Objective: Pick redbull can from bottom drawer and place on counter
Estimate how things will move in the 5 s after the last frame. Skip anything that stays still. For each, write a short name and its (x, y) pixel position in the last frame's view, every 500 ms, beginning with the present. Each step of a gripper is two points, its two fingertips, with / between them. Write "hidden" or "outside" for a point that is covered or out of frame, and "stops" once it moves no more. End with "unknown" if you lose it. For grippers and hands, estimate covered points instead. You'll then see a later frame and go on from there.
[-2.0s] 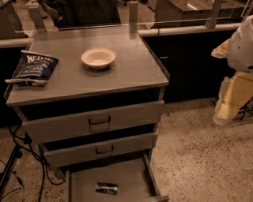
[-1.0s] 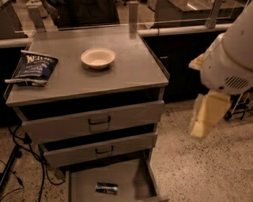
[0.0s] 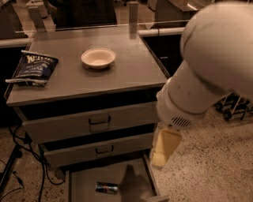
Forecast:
robot gripper: (157, 167)/(157, 96) (141, 171)/(148, 106) (134, 173)/(143, 110) (120, 183)/(131, 123) (107, 188)/(119, 132) (95, 194)/(110, 141) (87, 200)/(104, 151) (88, 199)/(105, 157) (91, 199)/(108, 160) (95, 200)/(111, 164) (96, 200)/(112, 166)

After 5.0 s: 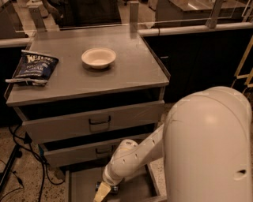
robot gripper: (96, 200)/(112, 166) (104, 199)/(115, 168) (104, 200)/(115, 169) (104, 200)/(116, 171) (104, 200)/(115, 171) (103, 200)/(115, 172) (102, 200)/(115, 174) (101, 200)/(113, 176) stops

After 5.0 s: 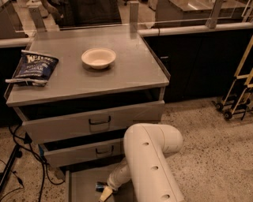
Red Bull can: (107, 188) (107, 188) (107, 188) (107, 188) (107, 188) (107, 188) (107, 188) (112, 186) (118, 183) (123, 181) (125, 180)
robot gripper: (101, 200)/(113, 176) (101, 200)/(113, 176) (101, 200)/(113, 176) (103, 198)/(111, 179) (105, 194)/(110, 183) (106, 193)/(109, 185) (106, 194)/(109, 185) (110, 192)/(115, 183) (116, 189)/(121, 180) (121, 186)/(125, 178) (123, 186)/(127, 177)

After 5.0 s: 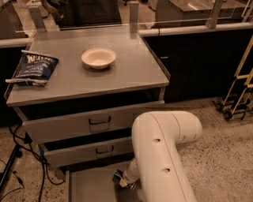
Red Bull can: (125, 180) (134, 178) (138, 177) (139, 175) (138, 171) (138, 168) (141, 161) (144, 154) (145, 150) (149, 144) (153, 138)
robot gripper: (123, 186)/(127, 177) (131, 184)/(136, 175) (134, 183)/(141, 174) (135, 181)/(142, 172) (135, 176)/(142, 168) (135, 173)/(142, 164) (138, 166)/(145, 158) (141, 158)/(149, 150) (142, 155)/(150, 146) (145, 149)/(154, 140) (148, 144)/(159, 133)

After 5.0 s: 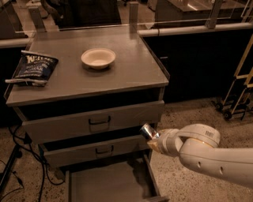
Red Bull can: (153, 138) (154, 131) (156, 125) (157, 121) (158, 119) (160, 112) (163, 101) (166, 97) (171, 84) (169, 71) (166, 66)
robot gripper: (148, 144)/(159, 133) (149, 138)/(161, 126) (151, 132)/(163, 120) (151, 128)/(164, 116) (152, 125)/(165, 113) (154, 119)/(167, 107) (157, 108)/(170, 95) (159, 103)/(173, 91) (163, 92)/(178, 79) (162, 80)/(177, 65) (159, 75)/(173, 61)

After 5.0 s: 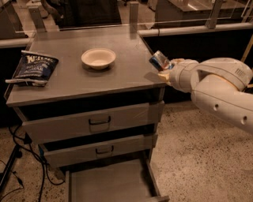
Red Bull can: (166, 66) (153, 57) (147, 56) (144, 57) (140, 60) (139, 59) (140, 58) (141, 60) (144, 65) stops
robot gripper: (159, 75)/(173, 61) (146, 65)/(160, 52) (141, 63)/(154, 51) (139, 64)/(150, 52) (136, 66)/(145, 55) (135, 66)/(144, 55) (136, 64)/(145, 53) (138, 67)/(145, 55) (142, 72)/(146, 58) stops

